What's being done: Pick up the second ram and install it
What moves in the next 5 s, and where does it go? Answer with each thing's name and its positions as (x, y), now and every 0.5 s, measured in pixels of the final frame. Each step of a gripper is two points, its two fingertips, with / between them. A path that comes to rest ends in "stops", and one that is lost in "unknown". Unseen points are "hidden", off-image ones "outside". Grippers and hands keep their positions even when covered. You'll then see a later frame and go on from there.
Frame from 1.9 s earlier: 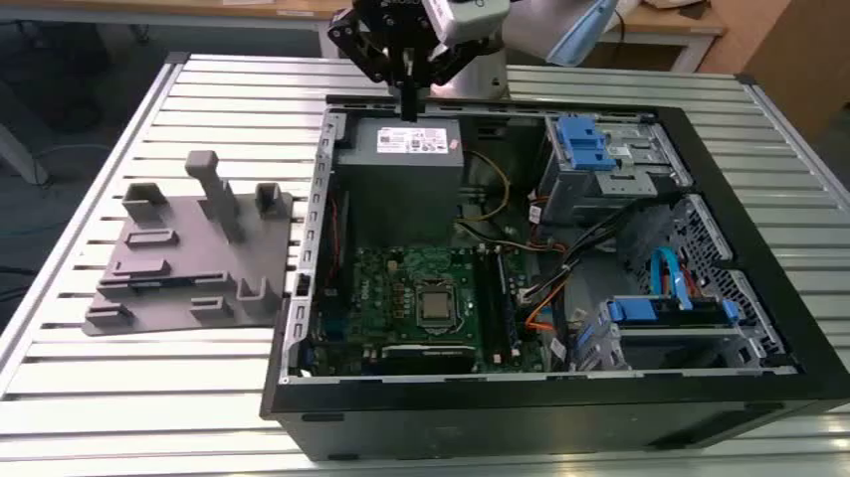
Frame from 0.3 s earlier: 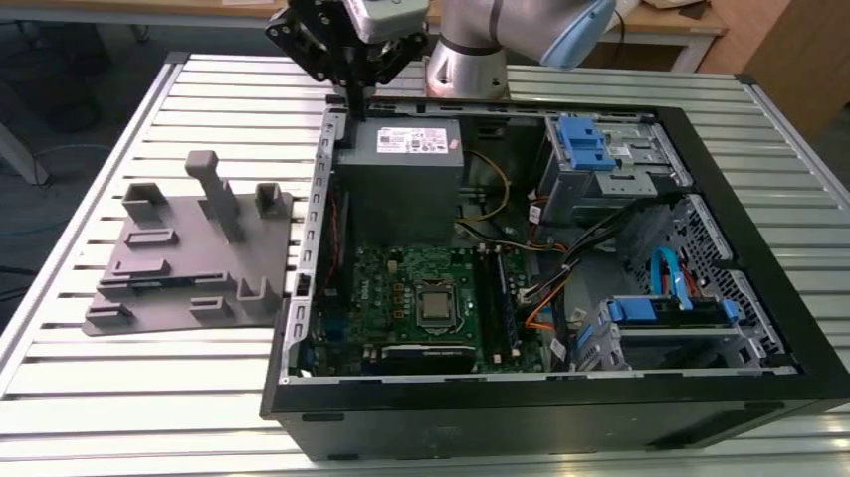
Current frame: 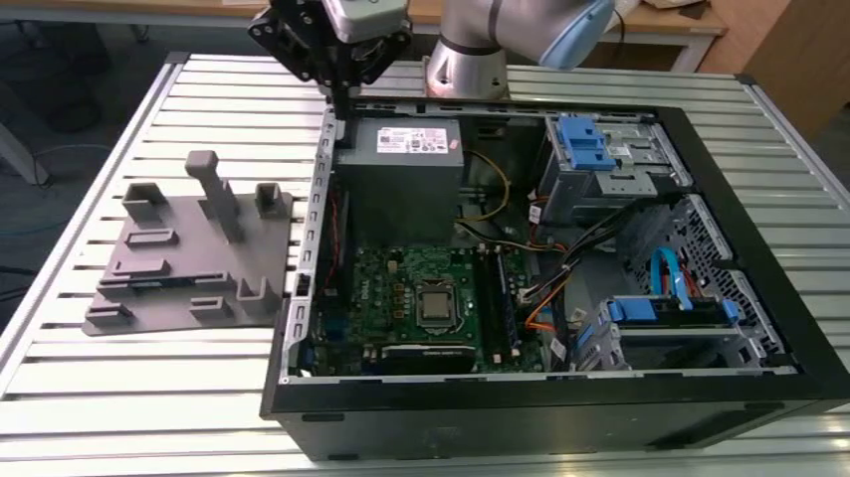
gripper: (346, 117)/(346, 117) (329, 117)/(329, 117) (319, 120)/(319, 120) (309, 124)/(309, 124) (295, 126)/(295, 126) (283, 126)/(283, 126) (270, 127)/(270, 127) (256, 128)/(256, 128) (237, 133)/(237, 133) (219, 140)/(219, 140) (212, 143)/(212, 143)

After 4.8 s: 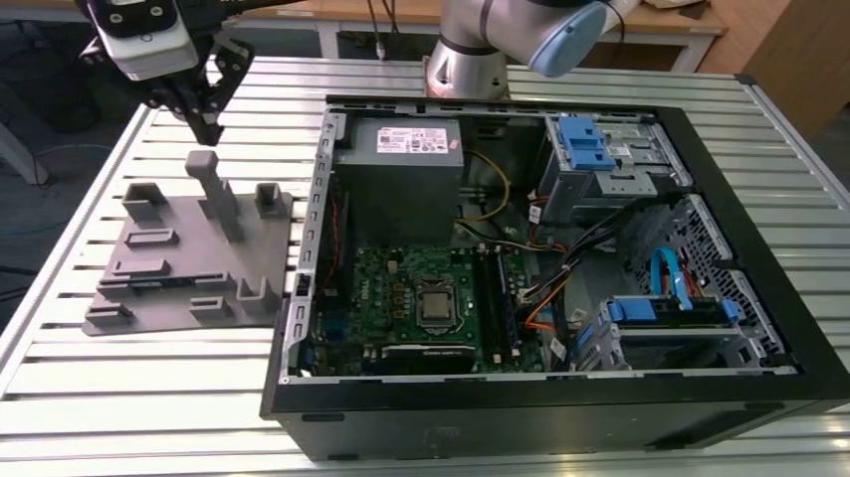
gripper: (214, 141)/(214, 141) (210, 145)/(210, 145) (206, 149)/(206, 149) (202, 151)/(202, 151) (199, 154)/(199, 154) (195, 157)/(195, 157) (192, 161)/(192, 161) (188, 164)/(188, 164) (185, 169)/(185, 169) (182, 171)/(182, 171) (179, 173)/(179, 173)

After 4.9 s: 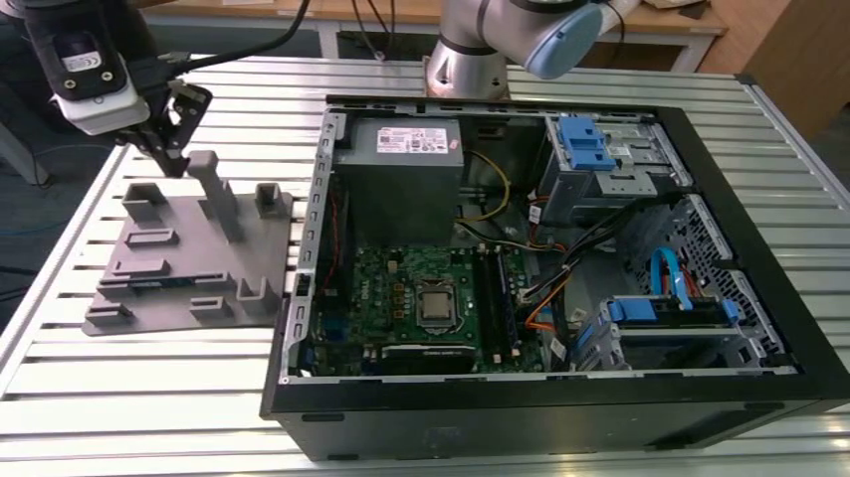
gripper: (179, 173)/(179, 173) (177, 175)/(177, 175) (175, 179)/(175, 179) (175, 185)/(175, 185) (170, 192)/(170, 192) (167, 201)/(167, 201) (167, 210)/(167, 210) (168, 218)/(168, 218) (169, 222)/(169, 222) (170, 226)/(170, 226) (170, 230)/(170, 230)

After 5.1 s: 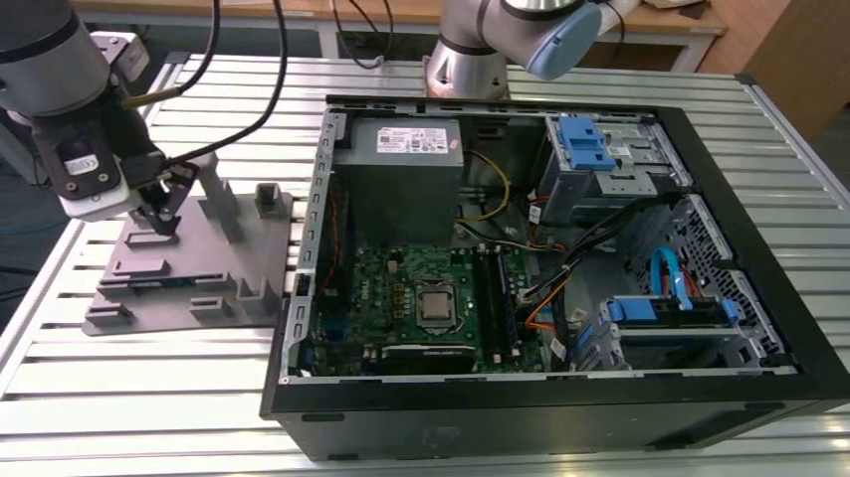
gripper: (171, 231)/(171, 231) (171, 234)/(171, 234) (173, 239)/(173, 239) (175, 243)/(175, 243) (177, 248)/(177, 248) (180, 253)/(180, 253) (183, 257)/(183, 257) (186, 262)/(186, 262) (191, 269)/(191, 269) (192, 271)/(192, 271) (188, 264)/(188, 264)

